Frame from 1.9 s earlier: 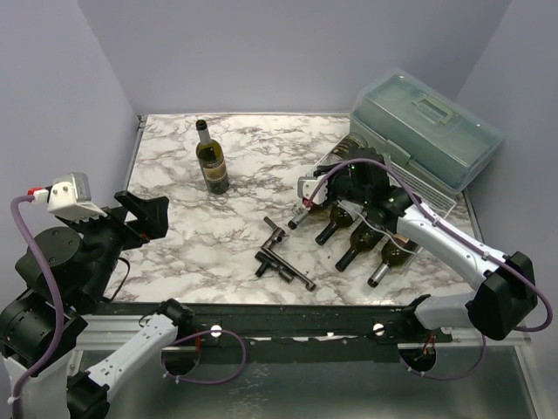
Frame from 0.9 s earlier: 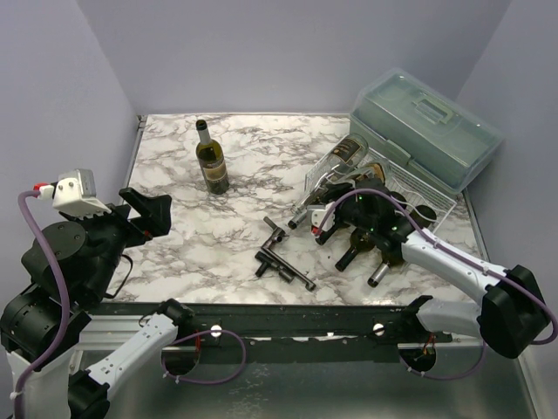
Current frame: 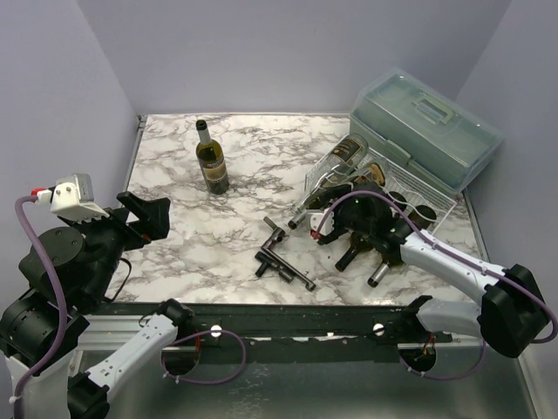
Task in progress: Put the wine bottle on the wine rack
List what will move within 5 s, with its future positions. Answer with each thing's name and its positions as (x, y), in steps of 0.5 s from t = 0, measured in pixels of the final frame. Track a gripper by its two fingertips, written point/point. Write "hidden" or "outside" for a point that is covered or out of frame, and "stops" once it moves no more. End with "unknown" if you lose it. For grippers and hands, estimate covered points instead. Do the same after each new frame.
clear square glass bottle: (357, 186) (357, 191) (357, 193) (357, 194) (355, 195) (357, 195) (358, 196) (355, 196) stops
robot's left gripper: (131, 207)/(167, 198) (130, 208)/(166, 199) (131, 208)/(167, 199) (129, 210)/(165, 202) (128, 211)/(164, 203) (132, 209)/(168, 200) (132, 209)/(168, 200) (132, 209)/(169, 200) (135, 209)/(172, 201) (148, 205)/(184, 199) (164, 200)/(199, 194)
robot's right gripper: (325, 216)/(325, 189) (325, 225)/(325, 195) (327, 220)/(328, 195) (331, 218)/(334, 189) (327, 232)/(327, 201) (329, 216)/(337, 187) (333, 213)/(342, 185) (328, 228)/(332, 197) (329, 239)/(330, 207) (332, 245)/(336, 211) (337, 196)/(370, 183)

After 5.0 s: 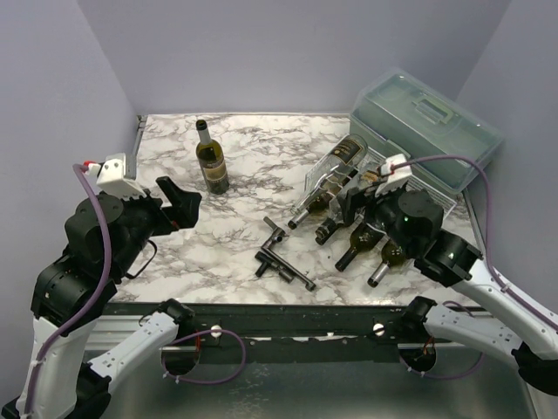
robot's left gripper: (164, 199)/(199, 194) (165, 199)/(200, 194) (165, 199)/(200, 194) (164, 199)/(199, 194) (162, 200)/(197, 196) (156, 202)/(191, 198) (137, 204)/(172, 199) (124, 218)/(159, 213) (120, 225)/(154, 220) (115, 228)/(149, 222) (115, 228)/(148, 222)
robot's right gripper: (338, 194)/(370, 183) (370, 164)/(396, 180) (364, 175)/(385, 194) (362, 176)/(379, 194) (366, 172)/(382, 188) (370, 143)/(396, 158) (266, 143)/(291, 138) (205, 134)/(231, 126) (190, 139)/(217, 132) (200, 139)/(208, 136) (210, 138)/(217, 135)

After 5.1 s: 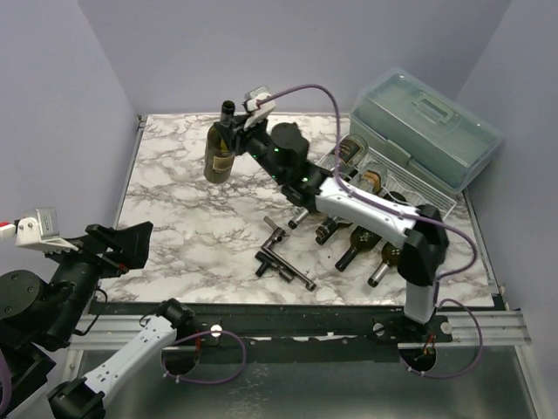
green wine bottle with tan label: (221, 148) (301, 123) (369, 155) (392, 190) (387, 204) stops
robot's left gripper: (115, 228)/(149, 222) (121, 228)/(155, 222) (146, 214)/(181, 209) (154, 210)/(189, 206) (146, 218)/(180, 216) (143, 219)/(178, 217) (141, 219)/(176, 217) (140, 219)/(176, 217) (142, 214)/(178, 211) (158, 196)/(195, 191) (158, 172)/(196, 164)
robot's right gripper: (217, 123)/(224, 118) (294, 111)/(303, 102) (338, 159)/(342, 150) (356, 208)/(354, 200) (358, 229)/(354, 222) (364, 229)/(360, 222) (364, 232)/(360, 226) (370, 241)/(357, 223) (372, 248)/(358, 221) (372, 245)/(379, 211) (400, 187)/(438, 171)

